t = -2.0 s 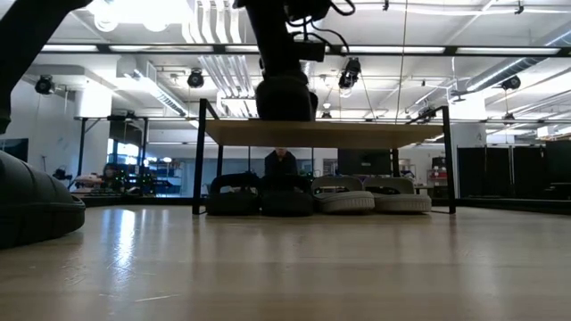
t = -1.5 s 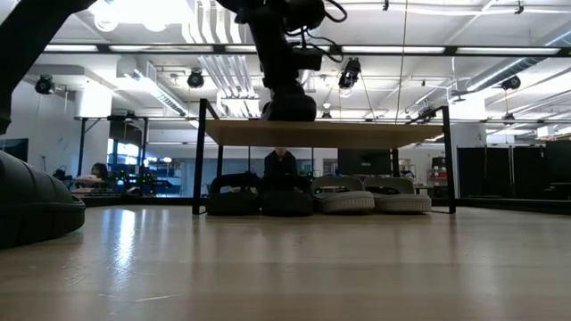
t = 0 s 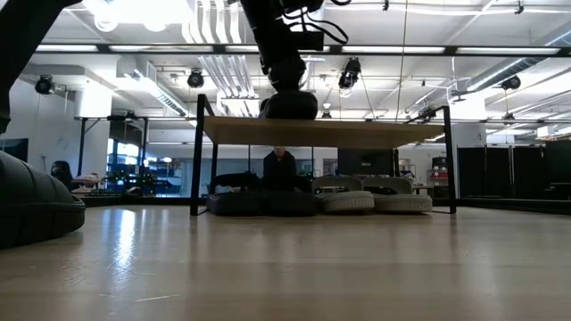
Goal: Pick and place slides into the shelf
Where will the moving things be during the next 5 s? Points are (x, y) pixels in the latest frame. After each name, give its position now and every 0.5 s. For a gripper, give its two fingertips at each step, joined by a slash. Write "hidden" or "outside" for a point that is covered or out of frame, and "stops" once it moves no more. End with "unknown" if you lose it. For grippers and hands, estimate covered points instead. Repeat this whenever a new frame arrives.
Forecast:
robot's left gripper: (294, 103)/(297, 107) (291, 106)/(293, 108) (293, 104)/(296, 107) (291, 109)/(293, 110) (293, 109)/(295, 107) (293, 111)/(294, 107) (292, 104)/(292, 94) (294, 98)/(296, 93) (288, 79)/(290, 72) (246, 17)/(247, 4) (218, 86)/(225, 79)

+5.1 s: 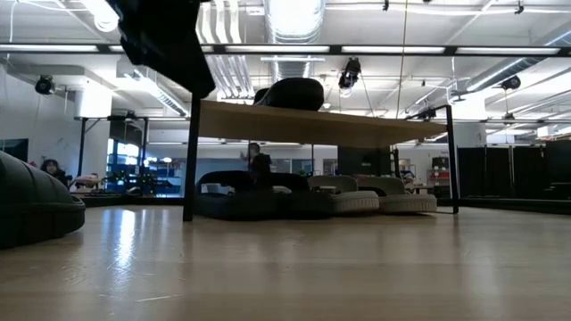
black sneaker: (34, 202) (34, 202) (34, 202) (34, 202) (34, 202) (35, 196) (40, 168) (44, 140) (130, 90) (269, 25) (338, 43)
robot's left gripper: (209, 93)/(216, 86) (171, 102)/(171, 102) (1, 72)/(1, 72) outside outside outside outside (29, 179)/(29, 179) (133, 19)/(133, 19) outside (326, 44)/(326, 44)
robot's right gripper: outside (443, 6)/(444, 7) outside outside outside outside/(233, 20) (312, 3)/(330, 19) outside outside outside outside

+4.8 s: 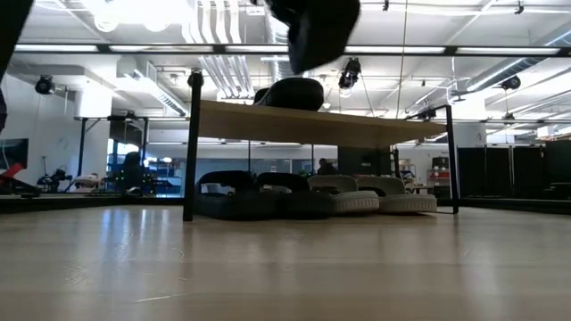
black sneaker: (323, 32) (360, 59) (347, 90) (350, 95) (352, 100) stops
robot's left gripper: (305, 27)/(305, 27) (345, 49)/(345, 49) (333, 80)/(333, 80) (335, 97)/(335, 97) (336, 99)/(341, 103) (329, 91)/(337, 98) (333, 69)/(340, 67) outside (158, 97)/(173, 79) (111, 157)/(129, 142) (114, 191)/(133, 175)
robot's right gripper: outside outside outside outside outside outside outside outside outside (505, 54)/(505, 54) (379, 129)/(379, 129)

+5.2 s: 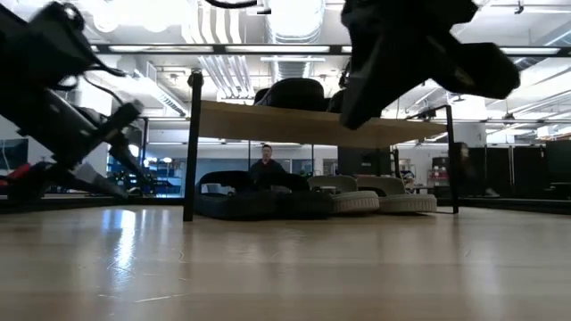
wooden shoe shelf with black frame: (321, 148) (321, 148) (321, 148) (321, 148) (330, 150) stops
robot's left gripper: (126, 193)/(145, 177) (169, 208)/(184, 195) (187, 187)/(188, 187) (178, 210)/(178, 210) (196, 217)/(196, 217) (200, 208)/(200, 208) (169, 191)/(169, 191) (160, 140)/(160, 140) (152, 106)/(152, 106) stops
robot's right gripper: (348, 125)/(348, 125) (304, 150)/(304, 150) (288, 144)/(288, 144) (245, 175)/(245, 175) (244, 182)/(244, 182) (265, 169)/(265, 169) (268, 192)/(268, 192) (232, 202)/(232, 202) (223, 204)/(223, 204) (218, 193)/(218, 193) (330, 195)/(330, 195)

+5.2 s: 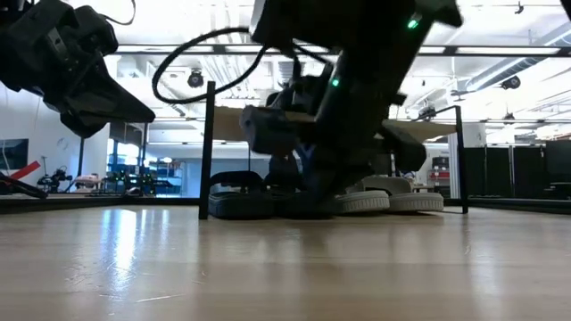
robot's left gripper: (151, 112)/(151, 112) (150, 114)/(150, 114) (148, 117)/(148, 117) (151, 110)/(151, 110) (153, 102)/(153, 102) (155, 97)/(155, 97) (155, 102)/(155, 102) stops
robot's right gripper: (310, 205)/(310, 205) (315, 211)/(315, 211) (325, 210)/(325, 210) (398, 99)/(398, 99) (411, 80)/(411, 80) (410, 124)/(410, 124) (377, 131)/(377, 131) (376, 131)/(376, 131) (378, 138)/(378, 138) (362, 134)/(362, 134) (369, 110)/(369, 110)

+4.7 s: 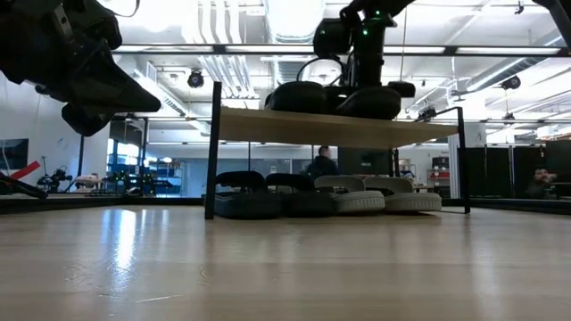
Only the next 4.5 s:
robot's left gripper: (156, 101)/(156, 101) (157, 101)/(157, 101) (157, 101)/(157, 101) (156, 103)/(156, 103) (157, 100)/(157, 100) (157, 101)/(157, 101) (162, 84)/(162, 84) (163, 65)/(163, 65) (161, 64)/(161, 64) (158, 74)/(158, 74)
robot's right gripper: (361, 132)/(361, 132) (335, 82)/(335, 82) (263, 68)/(263, 68) (256, 90)/(256, 90) (264, 104)/(264, 104) (277, 104)/(278, 104) (286, 2)/(286, 2) outside outside (464, 136)/(464, 136)

